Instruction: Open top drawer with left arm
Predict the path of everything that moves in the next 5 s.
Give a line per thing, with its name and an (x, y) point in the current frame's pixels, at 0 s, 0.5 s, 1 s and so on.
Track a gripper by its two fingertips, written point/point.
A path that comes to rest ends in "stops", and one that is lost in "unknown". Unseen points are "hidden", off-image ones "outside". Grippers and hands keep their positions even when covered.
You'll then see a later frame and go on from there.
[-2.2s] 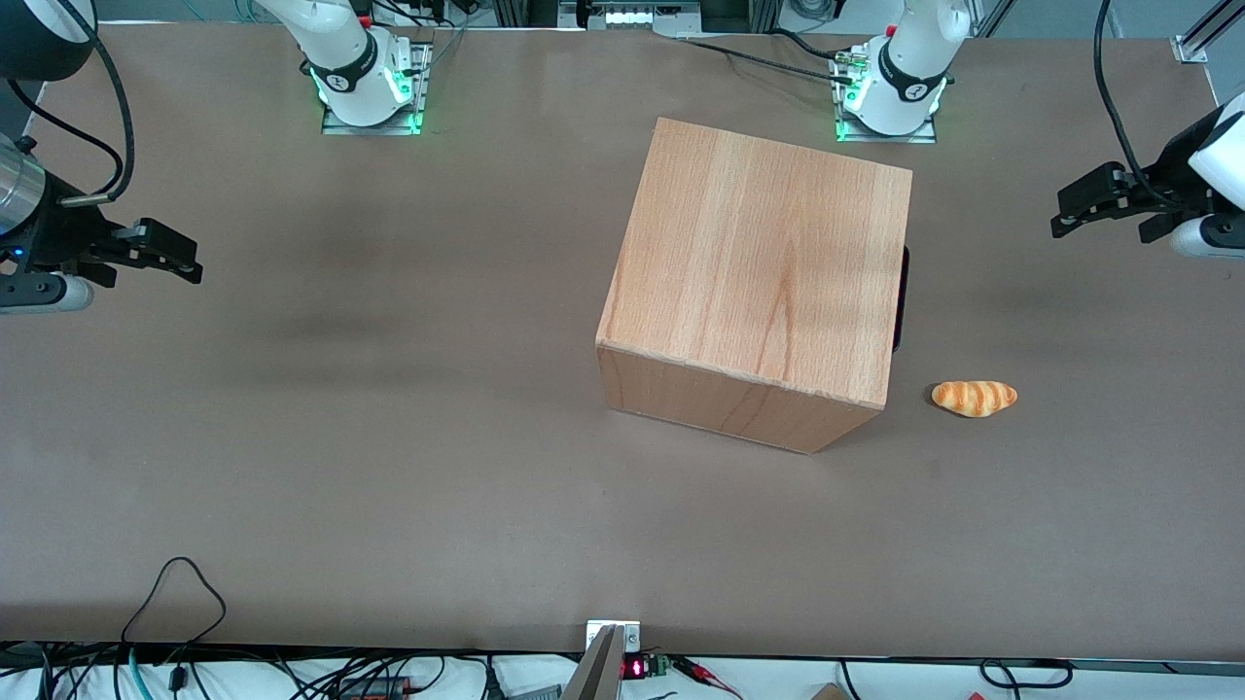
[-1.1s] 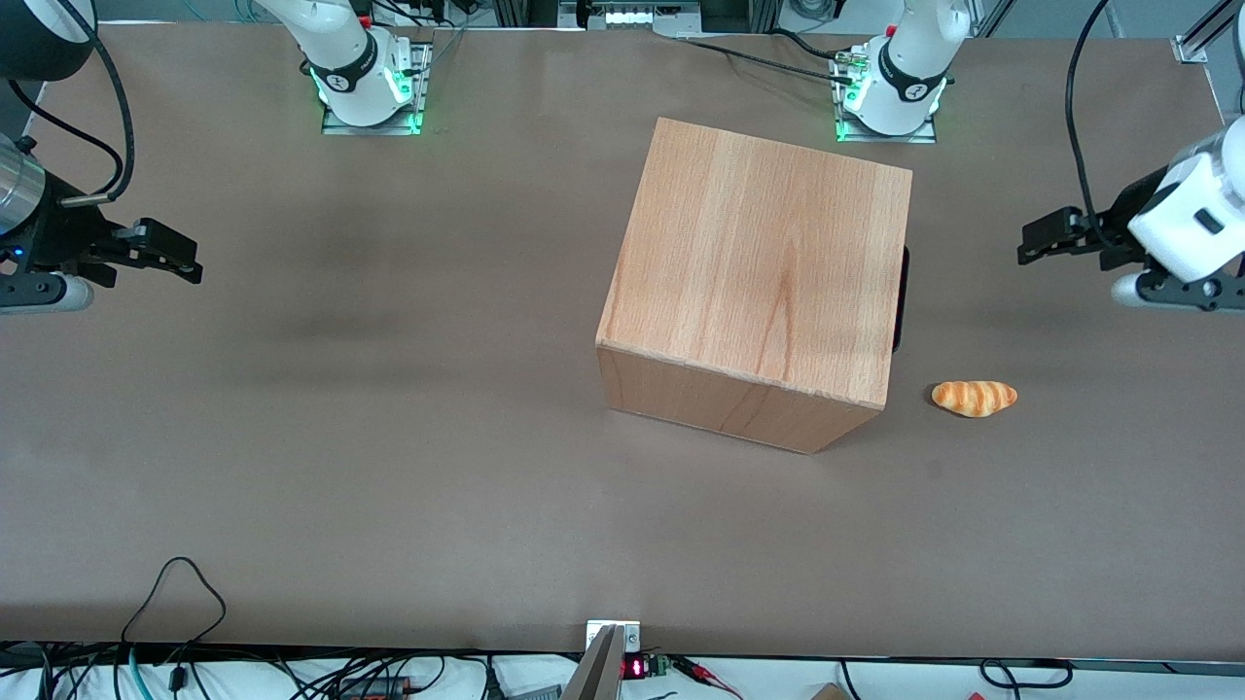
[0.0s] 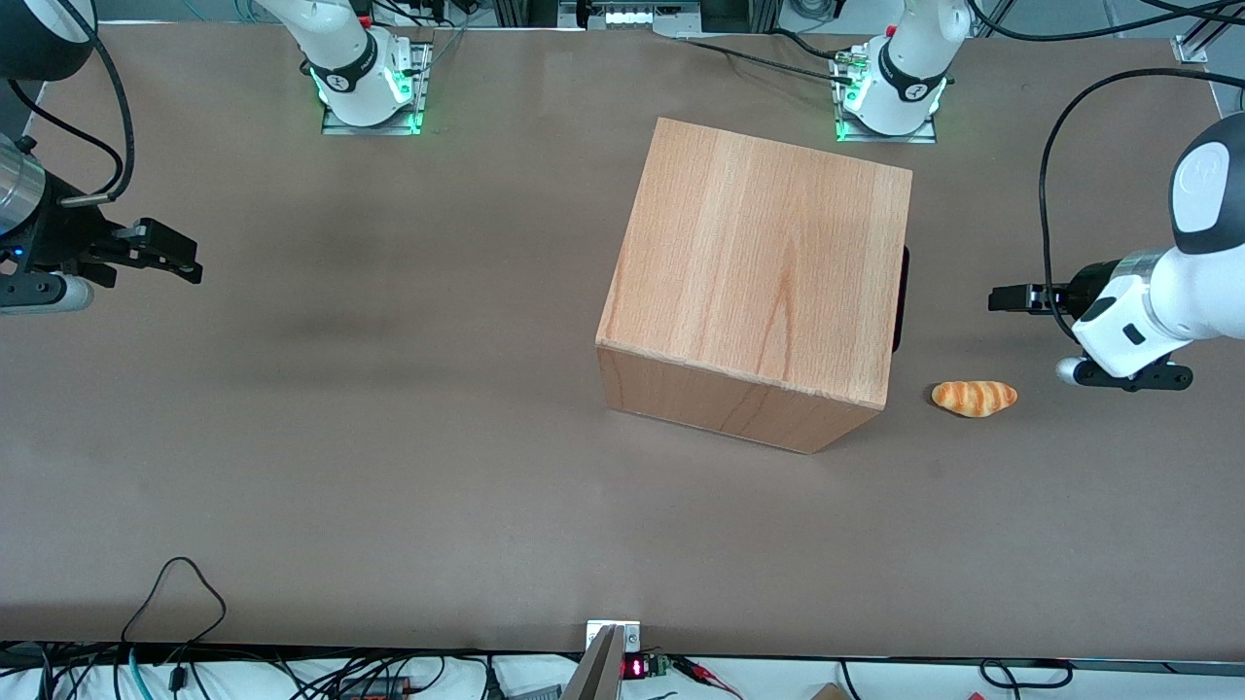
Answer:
wooden top drawer with black handle: (798, 301) (798, 301) (798, 301) (798, 301) (798, 301) (798, 301) (798, 301) (802, 302) (808, 303) (846, 309) (906, 320)
gripper: (992, 303)/(1057, 306) (993, 313)/(1055, 316) (969, 314)/(1025, 327) (937, 304)/(989, 321) (908, 289)/(956, 310) (894, 289)/(941, 311) (887, 299)/(933, 319) (885, 311)/(931, 331) (889, 313)/(936, 333) (933, 328)/(981, 342) (998, 351)/(1044, 358)

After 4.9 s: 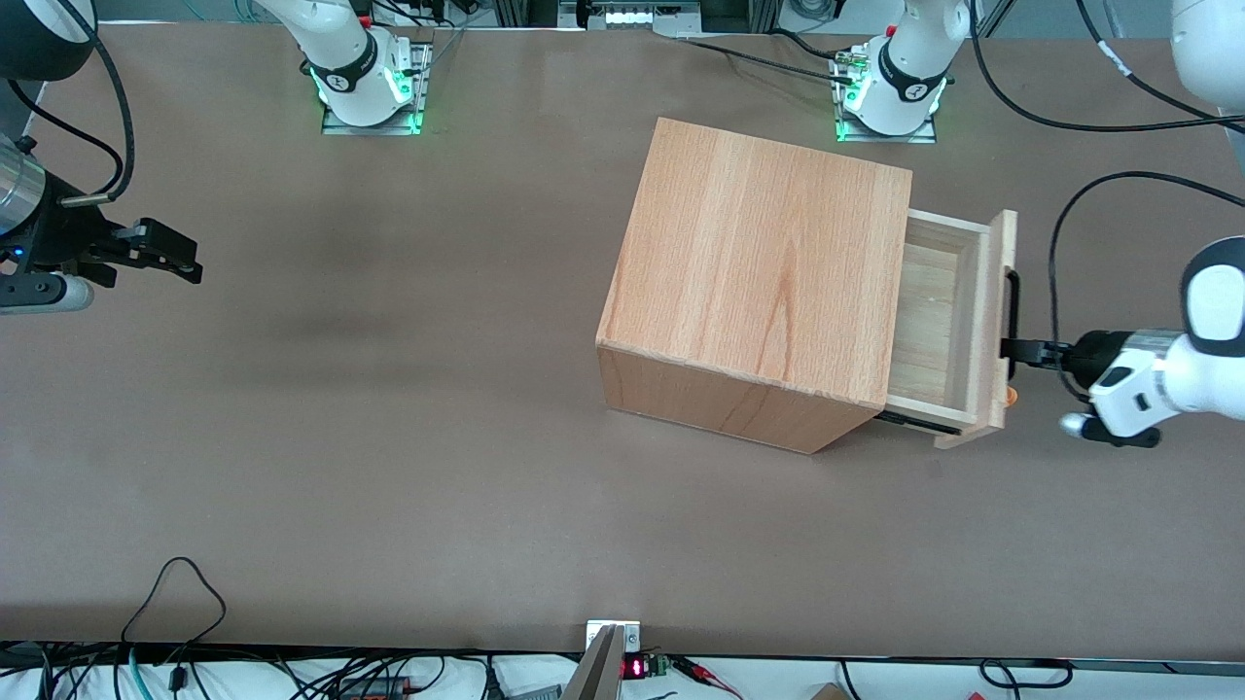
wooden top drawer with black handle: (901, 319) (937, 325) (957, 327) (970, 329) stops
gripper: (989, 348)/(1036, 356) (1027, 356)/(1072, 365) (1045, 353)/(1088, 366) (1066, 356)/(1109, 367) (1071, 354)/(1114, 367) (1070, 355)/(1112, 368) (1068, 349)/(1110, 363) (1086, 343)/(1129, 358) (1094, 339)/(1137, 355) (1148, 319)/(1197, 339) (1145, 295)/(1203, 314)

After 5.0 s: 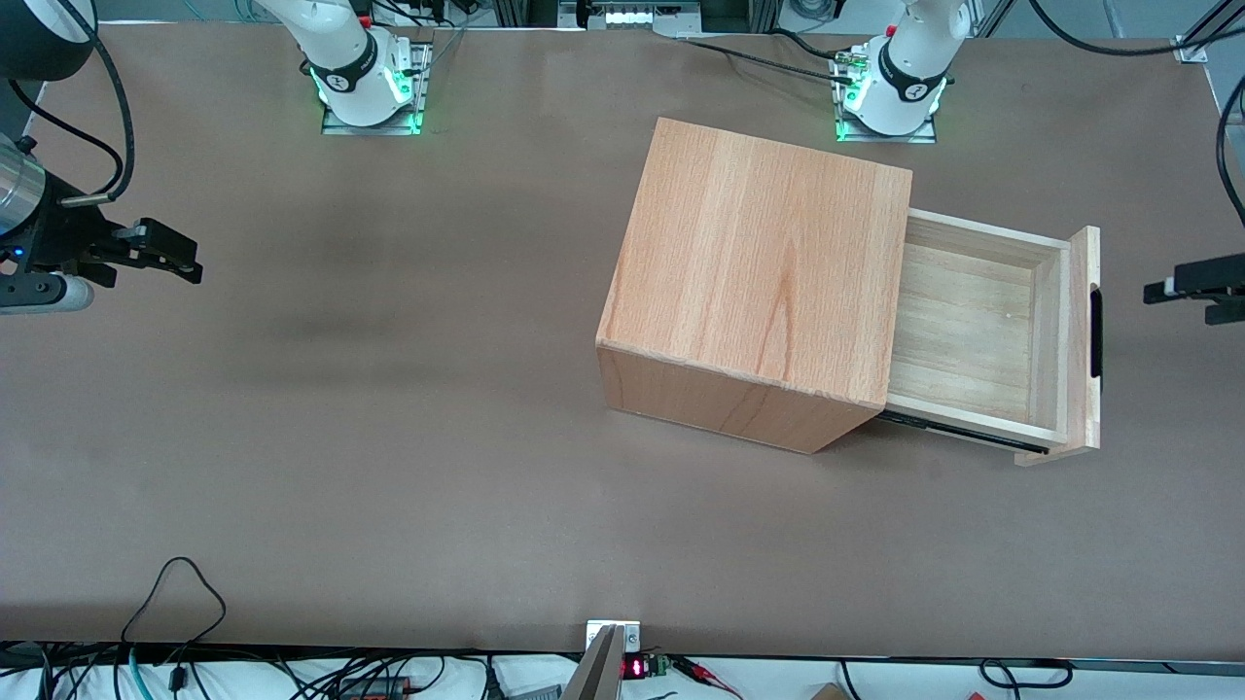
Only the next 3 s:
gripper: (1145, 294)/(1203, 314) (1049, 239)/(1122, 251) (1040, 215)/(1120, 223) (1035, 217)/(1113, 222) (1033, 218)/(1110, 222) (1035, 224)/(1113, 228) (1039, 239)/(1118, 241)

